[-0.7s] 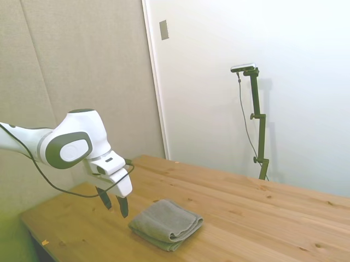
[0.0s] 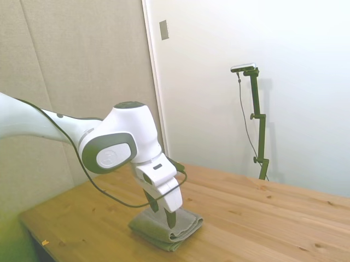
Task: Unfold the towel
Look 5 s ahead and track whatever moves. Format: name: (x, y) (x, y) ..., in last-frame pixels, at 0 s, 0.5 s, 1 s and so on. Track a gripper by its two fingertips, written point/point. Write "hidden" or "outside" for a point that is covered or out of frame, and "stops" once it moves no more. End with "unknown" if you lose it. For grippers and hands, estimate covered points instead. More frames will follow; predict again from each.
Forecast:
gray towel: (166, 224) (166, 224) (166, 224) (166, 224) (165, 224) (164, 222) (161, 218) (157, 214) (155, 211) (154, 207) (152, 204)
gripper: (171, 223)/(156, 209) (176, 241)/(159, 221) (171, 249)/(154, 227) (179, 242)/(160, 222) (176, 236)/(166, 226) (173, 225)/(170, 222) (154, 193)/(154, 193) (133, 183)/(133, 183) (131, 176)/(131, 176) (133, 166)/(133, 166) (131, 167)/(131, 167)

